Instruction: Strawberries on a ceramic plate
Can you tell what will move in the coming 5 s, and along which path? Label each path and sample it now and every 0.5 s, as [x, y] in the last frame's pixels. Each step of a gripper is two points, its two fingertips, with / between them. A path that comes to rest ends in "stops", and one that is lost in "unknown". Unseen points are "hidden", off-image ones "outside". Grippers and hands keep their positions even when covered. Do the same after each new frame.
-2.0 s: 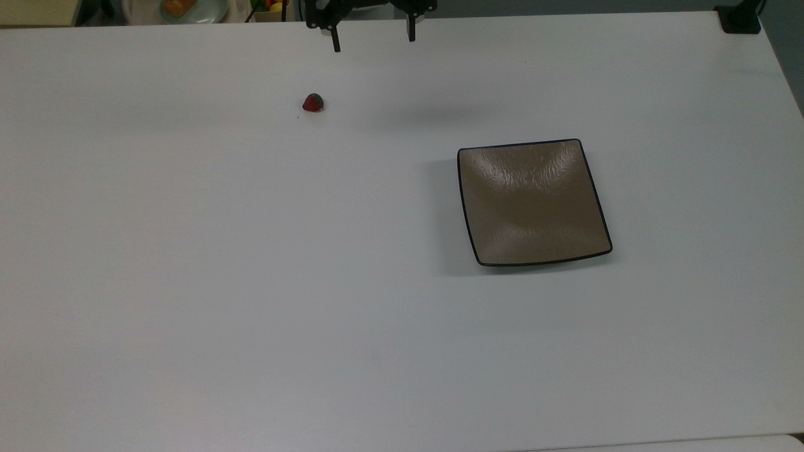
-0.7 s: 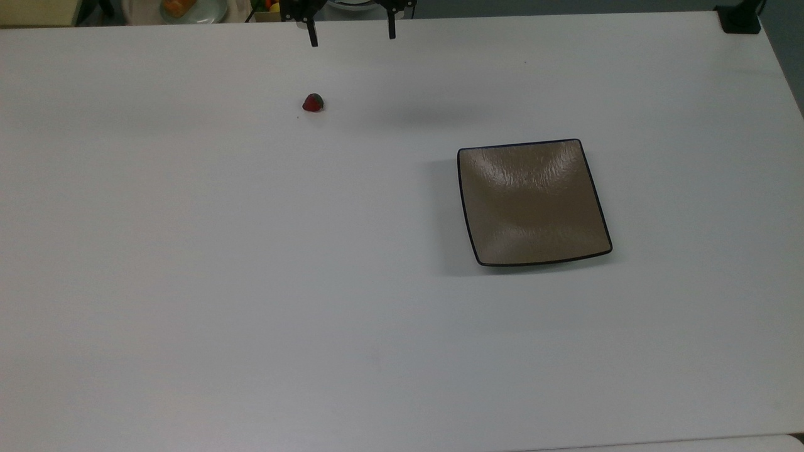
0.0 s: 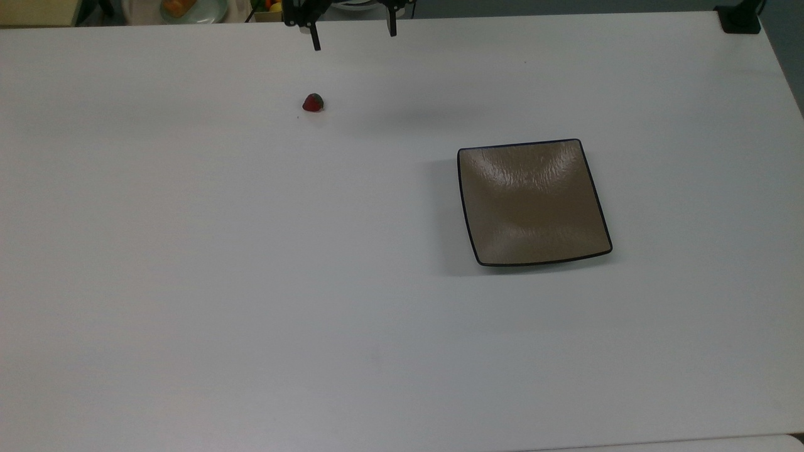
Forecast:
red strawberry: [313, 103] [313, 103] [313, 103] [313, 103] [313, 103] [313, 103] hidden hidden hidden hidden [330, 70]
black two-finger gripper: [318, 50]/[393, 35] [307, 64]/[372, 36] [296, 87]/[351, 56] [292, 97]/[344, 64] [288, 105]/[337, 72] [286, 111]/[333, 80] [293, 112]/[330, 90] [304, 107]/[320, 96] [305, 105]/[319, 97] [311, 94]/[325, 85] [321, 74]/[339, 65]

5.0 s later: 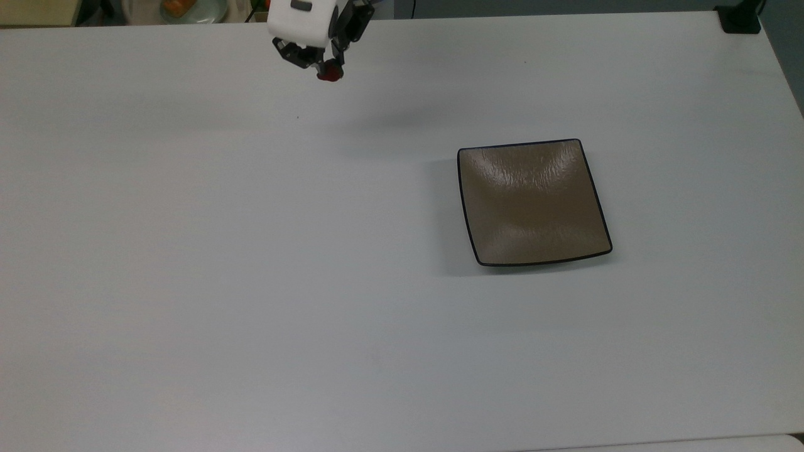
red strawberry: [330, 70] [395, 83] [464, 139] [524, 187] [531, 204] [522, 223] [520, 207] [513, 201] stops
black two-finger gripper: [322, 73]/[339, 64] [386, 83]/[403, 76] [456, 140]/[474, 133] [518, 189]/[535, 181] [524, 206]/[541, 198] [518, 208]/[546, 197] [490, 187]/[548, 165] [440, 120]/[507, 102] [371, 43]/[445, 36] [341, 28]/[419, 24] [341, 38]/[419, 28]

